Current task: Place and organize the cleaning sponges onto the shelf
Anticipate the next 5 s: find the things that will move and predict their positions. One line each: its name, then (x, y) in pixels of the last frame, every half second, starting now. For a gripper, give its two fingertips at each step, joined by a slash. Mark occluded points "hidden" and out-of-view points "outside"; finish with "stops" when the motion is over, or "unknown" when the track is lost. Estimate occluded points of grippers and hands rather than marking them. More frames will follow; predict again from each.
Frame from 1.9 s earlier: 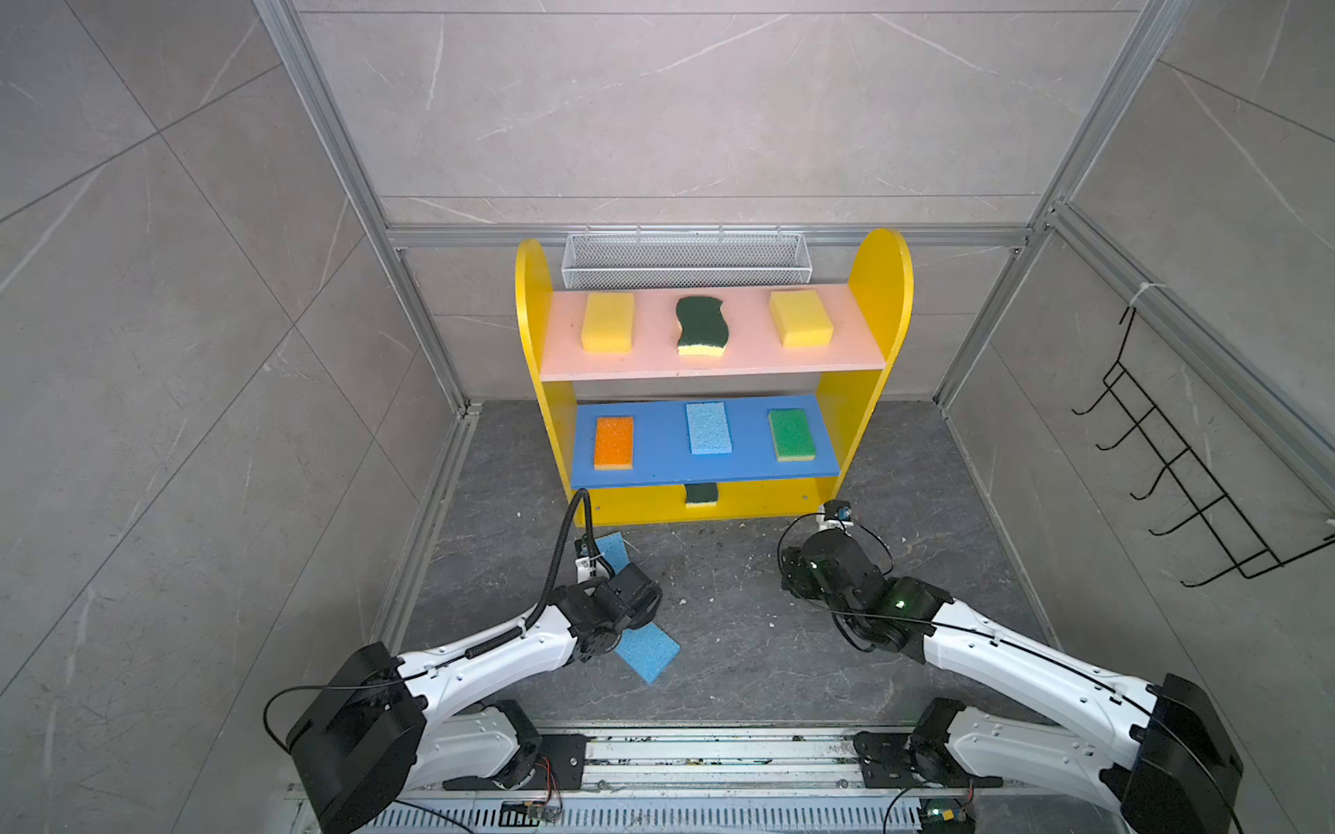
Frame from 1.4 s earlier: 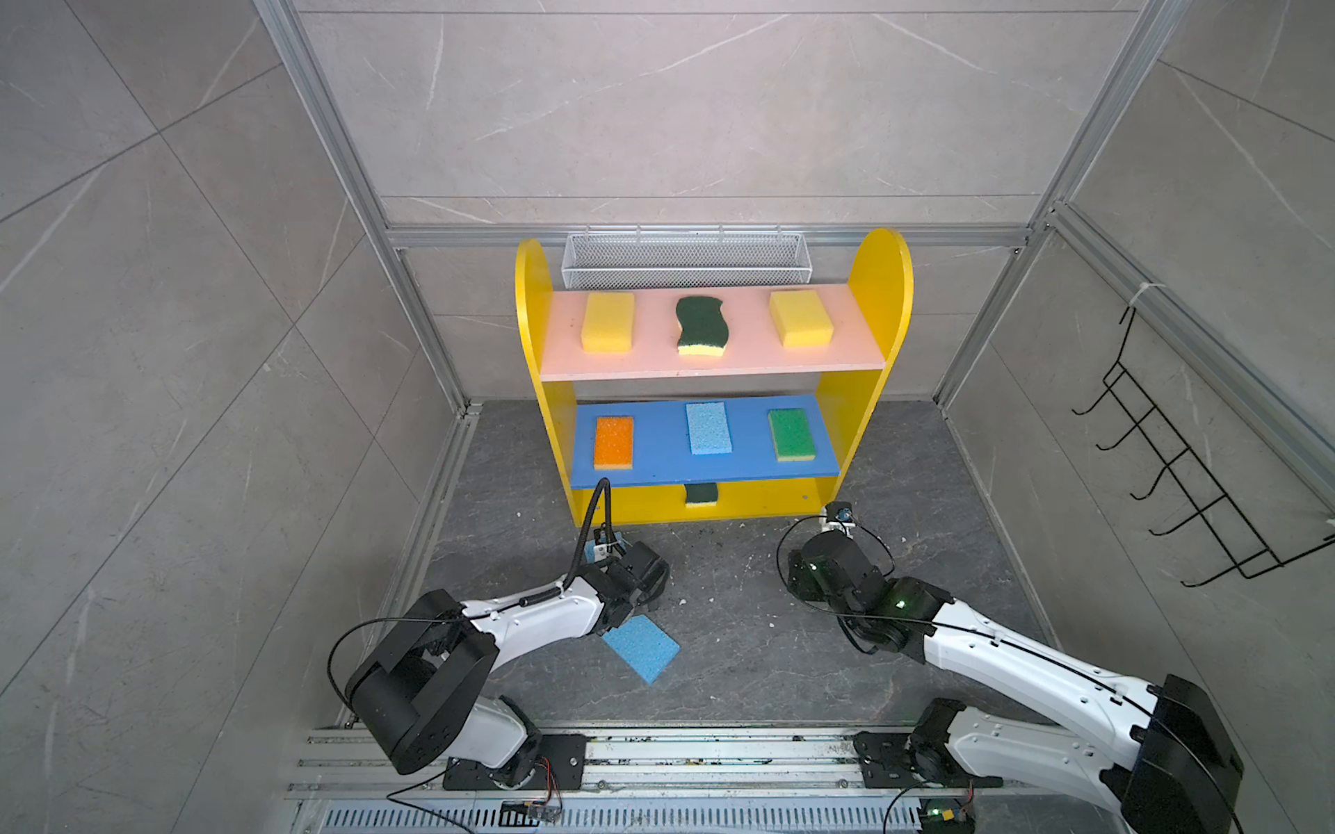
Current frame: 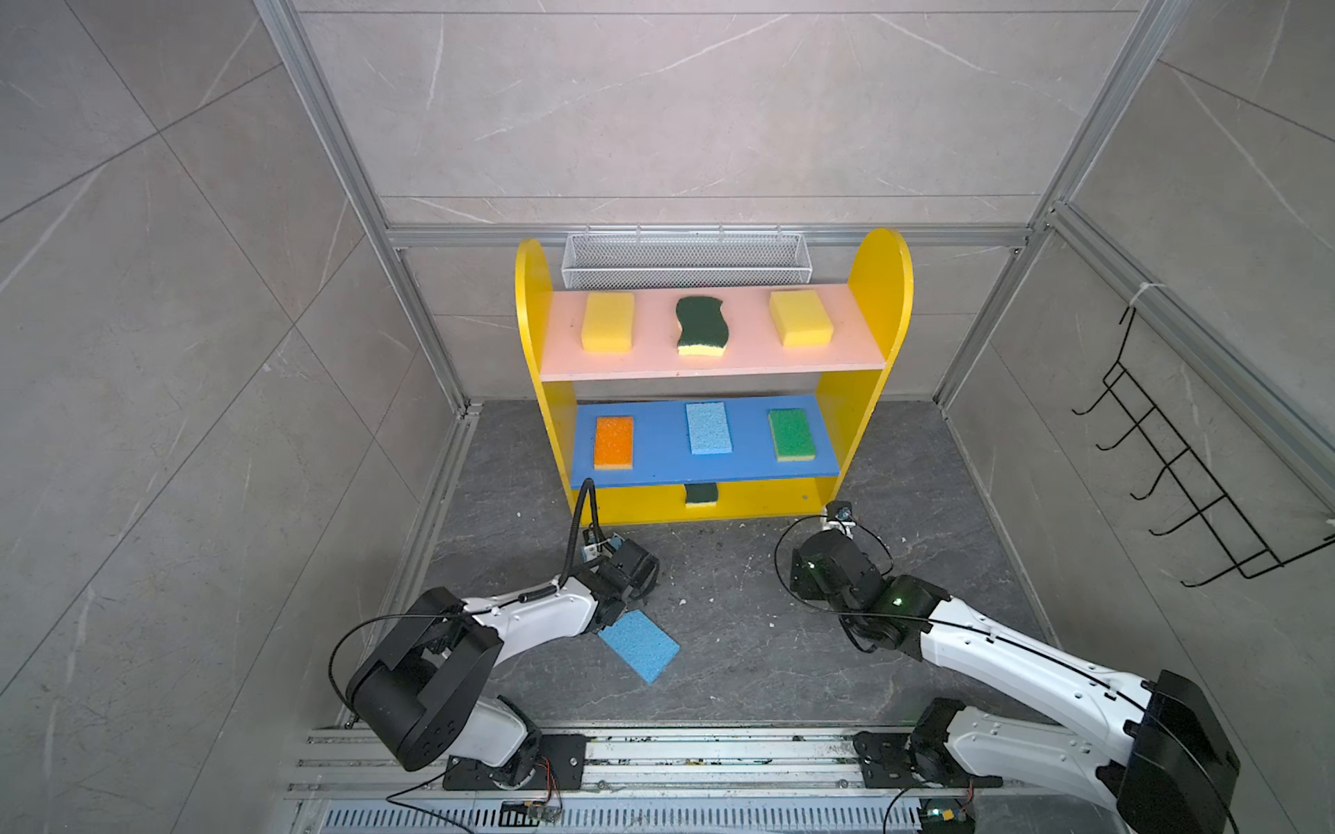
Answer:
blue sponge: hidden (620, 550) (618, 536) (615, 512) (614, 504) hidden hidden hidden hidden hidden (613, 502)
robot's left gripper: (595, 598)/(631, 586) (599, 588)/(637, 582) (603, 566)/(641, 565) (596, 534)/(633, 532) (597, 526)/(633, 524) (599, 519)/(635, 515) (594, 516)/(630, 511) (596, 507)/(633, 502) (591, 509)/(631, 503) (590, 522)/(629, 518) (591, 571)/(620, 564)

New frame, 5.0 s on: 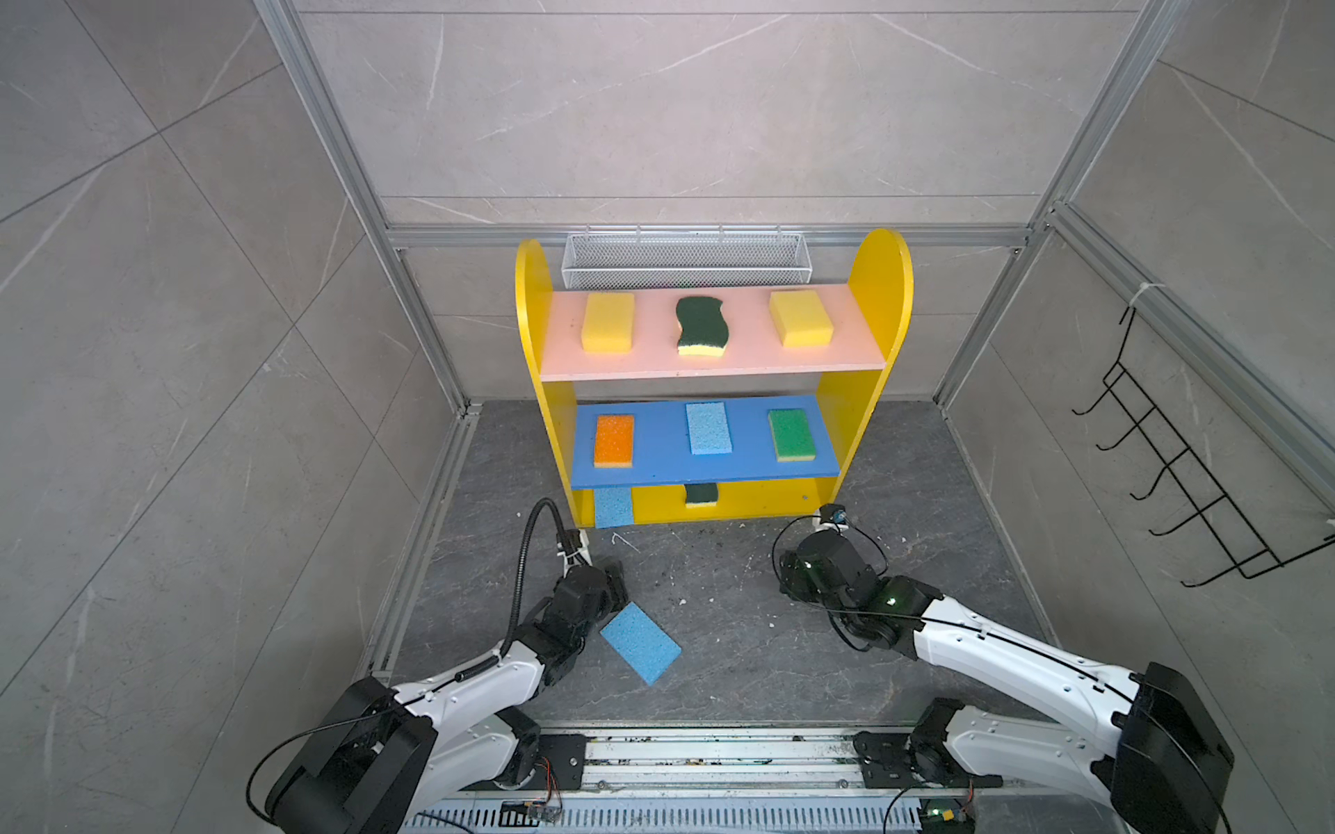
robot's left gripper: (592, 571)/(620, 564) (599, 579)/(615, 573) (606, 569)/(611, 567) (614, 548)/(618, 545) (617, 542)/(621, 538) (617, 552)/(619, 547) (626, 537)/(626, 536) (630, 534)/(630, 533) (627, 536)/(627, 536) (621, 527)/(620, 526) (620, 519)/(620, 518)

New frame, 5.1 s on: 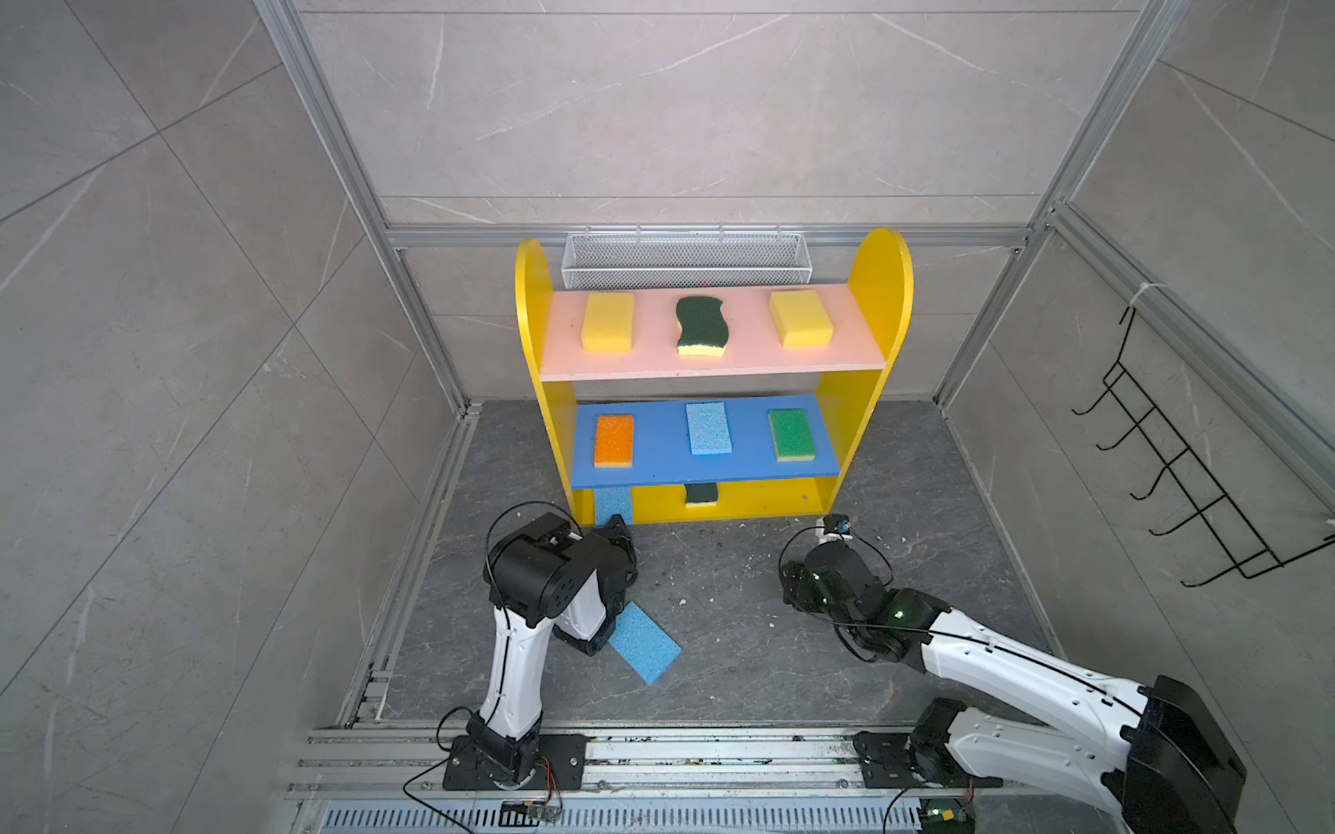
robot's left gripper: (619, 518)/(619, 517) (617, 511)/(616, 510) (611, 520)/(611, 519) (610, 533)/(610, 532) (613, 535)/(613, 534) (620, 518)/(620, 517) (618, 517)/(618, 516) (618, 510)/(618, 509) (612, 532)/(612, 531) (587, 507)/(589, 503) (551, 573)/(575, 555)
robot's right gripper: (783, 569)/(820, 573) (783, 569)/(820, 573) (783, 569)/(820, 573) (781, 569)/(818, 573) (781, 569)/(818, 573) (782, 570)/(819, 574) (782, 570)/(819, 574) (782, 570)/(819, 574) (782, 571)/(819, 575) (778, 574)/(814, 577) (735, 606)/(772, 593)

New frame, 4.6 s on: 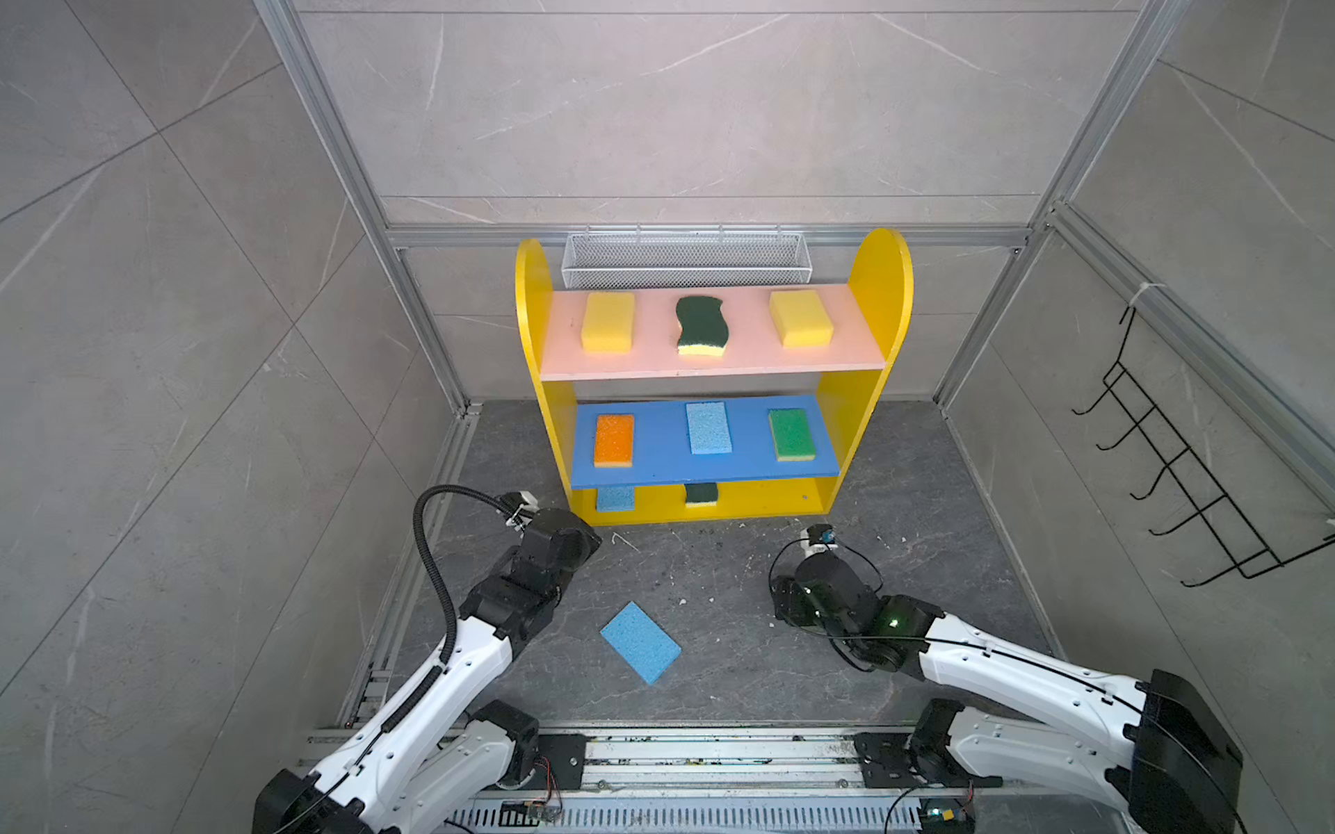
robot's left gripper: (577, 528)/(583, 521) (546, 588)/(577, 566) (539, 603)/(571, 582) (536, 609)/(568, 587) (534, 612)/(566, 589) (532, 615)/(564, 592) (531, 621)/(563, 597) stops
robot's right gripper: (771, 584)/(807, 584) (719, 615)/(757, 598) (673, 667)/(707, 631) (650, 697)/(681, 651) (642, 694)/(675, 645) (638, 693)/(671, 643) (644, 678)/(681, 632) (642, 682)/(680, 637) (640, 678)/(678, 633) (636, 682)/(671, 639) (640, 677)/(666, 643)

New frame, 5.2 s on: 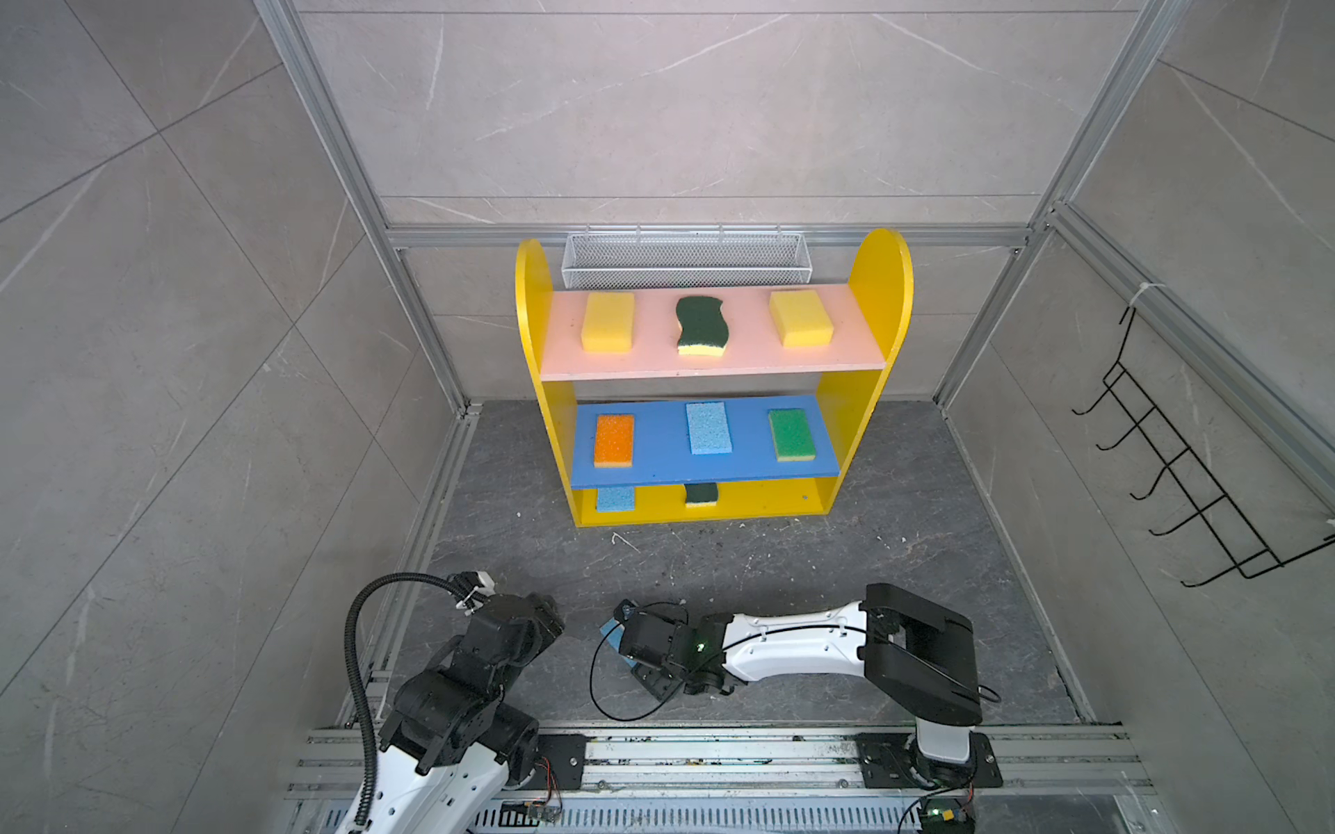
blue sponge: (640, 642) (665, 625) (694, 600) (724, 576) (747, 558) (769, 543) (786, 528) (791, 518) (791, 510) stops
robot's right gripper: (644, 674)/(667, 644) (663, 658)/(688, 631) (692, 634)/(722, 613) (720, 610)/(752, 595) (739, 594)/(771, 583) (759, 575)/(791, 569) (776, 561)/(809, 556) (777, 546)/(809, 543) (776, 529)/(808, 528) (775, 521)/(806, 520) (771, 520)/(801, 517)

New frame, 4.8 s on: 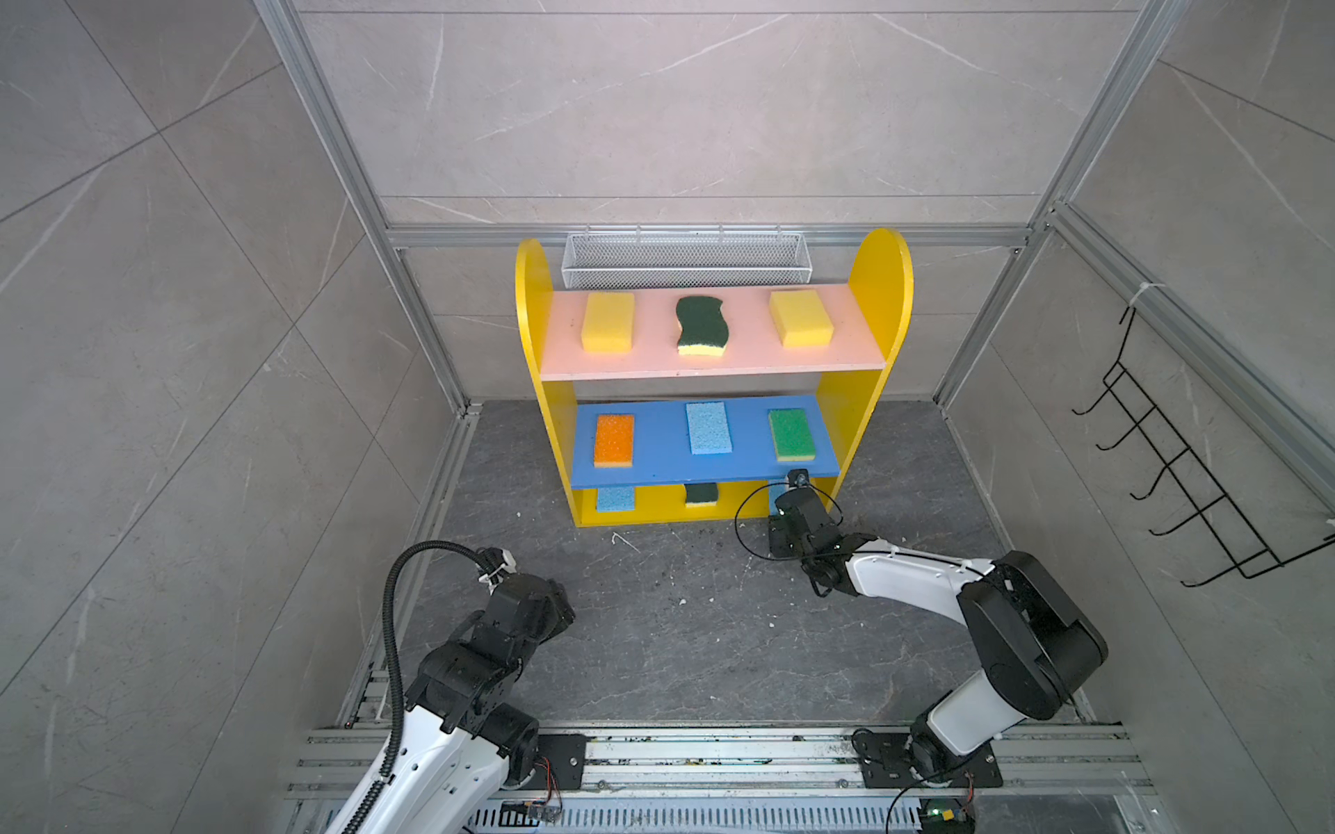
robot's right gripper: (773, 523)/(804, 520) (769, 521)/(800, 518) (770, 521)/(801, 518) (767, 511)/(799, 509) (768, 512)/(800, 510) (765, 505)/(800, 504) (763, 500)/(804, 499) (771, 510)/(812, 509) (772, 515)/(813, 515) (787, 542)/(790, 542) (793, 560)/(794, 561)

